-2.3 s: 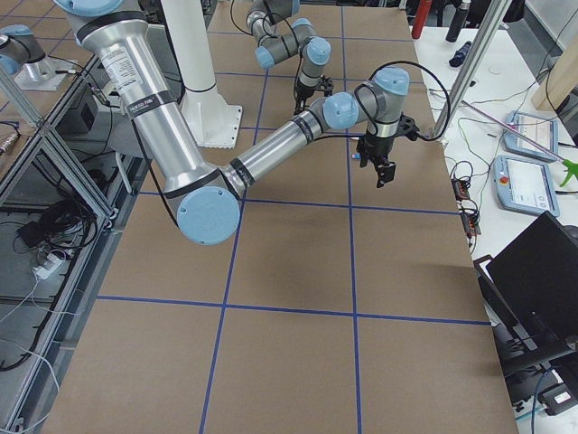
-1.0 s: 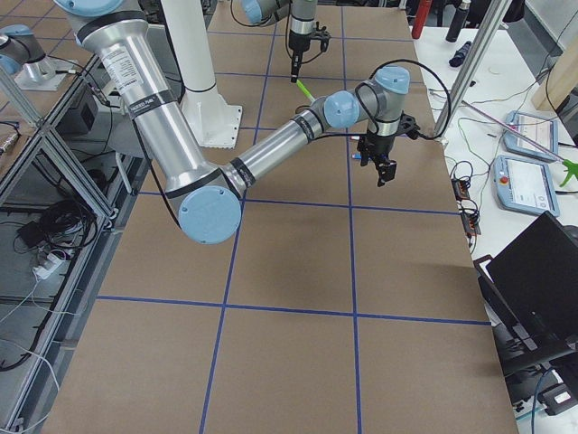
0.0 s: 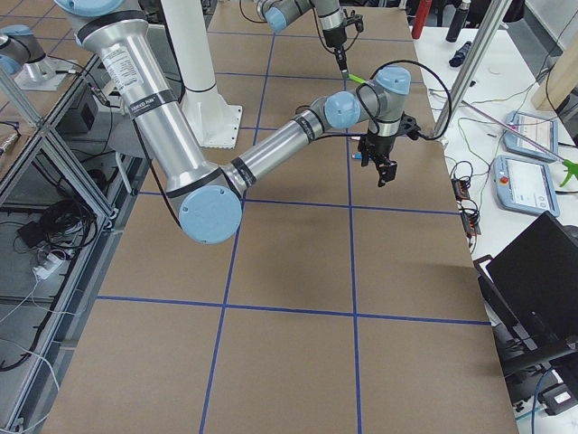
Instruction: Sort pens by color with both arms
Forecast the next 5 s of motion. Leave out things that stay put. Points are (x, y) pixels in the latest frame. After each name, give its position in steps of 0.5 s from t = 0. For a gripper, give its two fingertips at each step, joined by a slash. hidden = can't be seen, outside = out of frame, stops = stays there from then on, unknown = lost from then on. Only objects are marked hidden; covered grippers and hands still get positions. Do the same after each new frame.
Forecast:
green marker pen: (361, 81) hidden hidden hidden hidden hidden hidden hidden (370, 122) stops
robot's left gripper: (346, 76)/(346, 78) (369, 95)/(369, 97) (369, 101)/(368, 103) (364, 108)/(364, 110) (365, 110)/(363, 117) (367, 103)/(364, 113) (358, 72)/(354, 84) (345, 38)/(338, 50) (346, 20)/(337, 32) stops
robot's right gripper: (364, 167)/(380, 186) (365, 167)/(380, 186) (365, 168)/(380, 186) (365, 167)/(380, 186) (365, 167)/(380, 186) (367, 160)/(381, 179) (360, 138)/(371, 157) (347, 107)/(353, 125) (322, 97)/(327, 114) (300, 99)/(306, 115) (298, 102)/(303, 116)

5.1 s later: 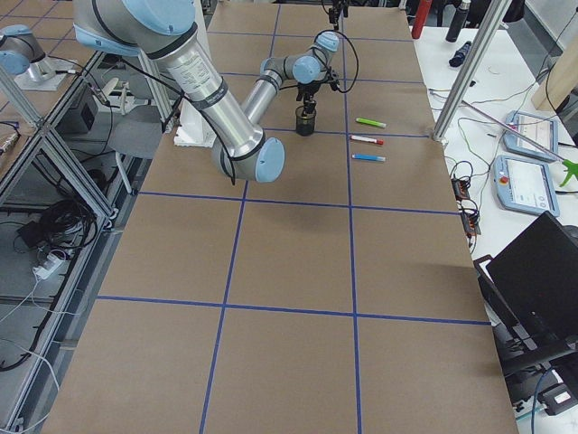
yellow marker pen: hidden hidden hidden hidden hidden (310, 113) (324, 104) (338, 95) (356, 93) (375, 92) (374, 101)
robot's left gripper: (346, 17)/(338, 29) (346, 18)/(338, 30) (346, 18)/(338, 30) (347, 18)/(338, 30) (347, 18)/(338, 30) (347, 18)/(338, 30) (347, 18)/(338, 30) (347, 18)/(338, 30) (348, 16)/(340, 28) (357, 7)/(348, 17) outside/(353, 8)
robot's right gripper: (299, 103)/(304, 117) (301, 110)/(305, 121) (300, 112)/(304, 120) (301, 115)/(302, 119) (301, 113)/(302, 116) (301, 103)/(302, 106) (309, 86)/(311, 89) (326, 85)/(326, 88) (350, 87)/(350, 90) (363, 86)/(362, 88) (366, 91)/(366, 93)

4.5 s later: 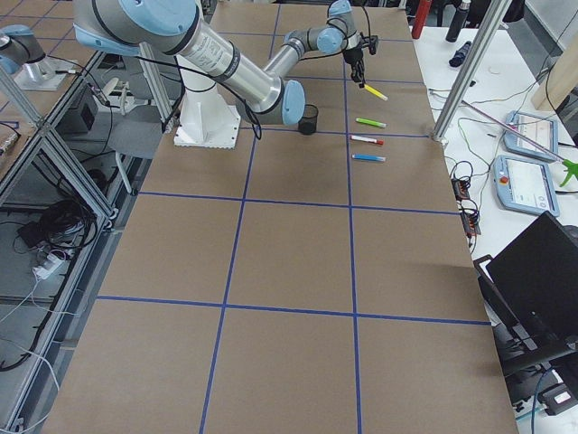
yellow marker pen: (376, 92) (374, 101) (373, 110) (372, 117) (372, 117) (372, 117) (372, 117) hidden hidden (372, 117) (372, 117)
robot's left gripper: (358, 6)/(348, 16) outside/(353, 8) outside/(353, 8) outside/(353, 7) outside/(352, 6) outside outside outside outside outside outside
robot's right gripper: (363, 86)/(362, 88) (366, 92)/(366, 94) (368, 92)/(368, 94) (369, 87)/(367, 94) (372, 76)/(371, 88) (387, 76)/(389, 88) (399, 94)/(406, 108) (400, 142)/(413, 161) (375, 205)/(388, 230) (329, 266)/(338, 296) (307, 291)/(313, 323)

